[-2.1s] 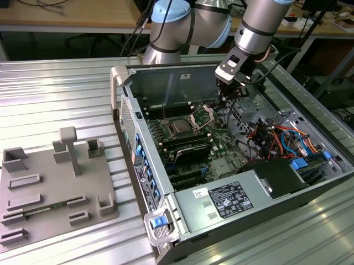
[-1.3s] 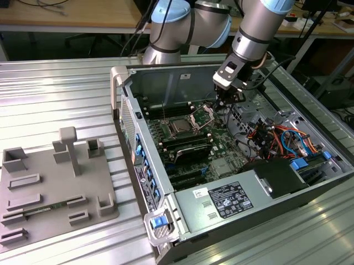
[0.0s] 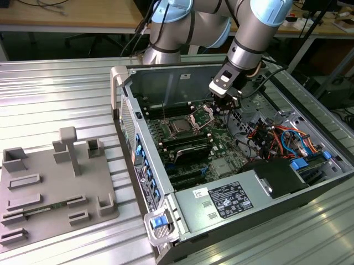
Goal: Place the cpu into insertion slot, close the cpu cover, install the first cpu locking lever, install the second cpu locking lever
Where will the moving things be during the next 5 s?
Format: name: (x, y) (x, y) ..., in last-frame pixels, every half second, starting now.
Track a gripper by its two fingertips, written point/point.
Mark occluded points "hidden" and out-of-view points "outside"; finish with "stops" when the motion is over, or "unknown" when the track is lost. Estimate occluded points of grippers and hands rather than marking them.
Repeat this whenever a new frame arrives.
gripper: (216, 111)/(216, 111) (214, 111)/(214, 111) (214, 111)/(214, 111) (213, 111)/(213, 111) (213, 111)/(212, 111) (211, 112)/(211, 112) (210, 112)/(210, 112) (208, 112)/(208, 112) (207, 112)/(207, 112) stops

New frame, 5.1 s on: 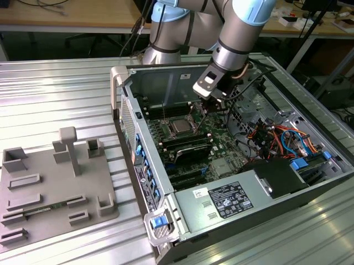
metal CPU socket cover: (197, 115) (196, 115) (196, 115) (194, 115) (188, 119) (182, 123) stops
gripper: (204, 113)/(204, 113) (202, 113)/(202, 113) (202, 113)/(202, 113) (201, 114)/(201, 113) (200, 114)/(200, 114) (198, 114)/(198, 114) (197, 114)/(197, 114) (193, 115)/(193, 115) (190, 116)/(190, 115) (186, 116)/(186, 116) (185, 117)/(185, 116)

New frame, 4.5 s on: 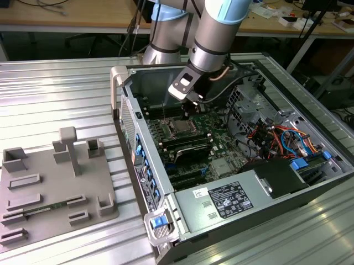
gripper: (186, 116)/(186, 116) (185, 117)/(185, 116) (185, 117)/(185, 117) (185, 117)/(184, 117) (183, 118)/(183, 118) (180, 119)/(180, 119) (178, 120)/(178, 120) (177, 123)/(177, 122) stops

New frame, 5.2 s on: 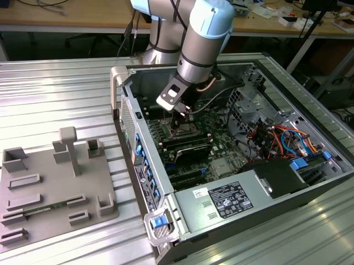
gripper: (177, 124)/(177, 124) (178, 123)/(178, 123) (177, 124)/(176, 123) (176, 124)/(176, 124) (176, 124)/(176, 124) (176, 123)/(176, 123) (180, 122)/(180, 122) (186, 121)/(186, 121) stops

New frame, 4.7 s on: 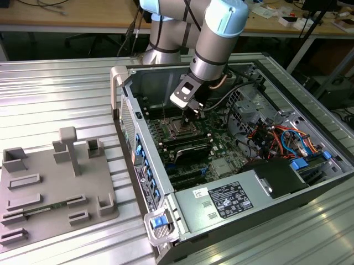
gripper: (187, 121)/(186, 121) (187, 121)/(187, 121) (187, 119)/(187, 118) (188, 116)/(188, 116) (190, 112)/(190, 112) (191, 107)/(191, 107) stops

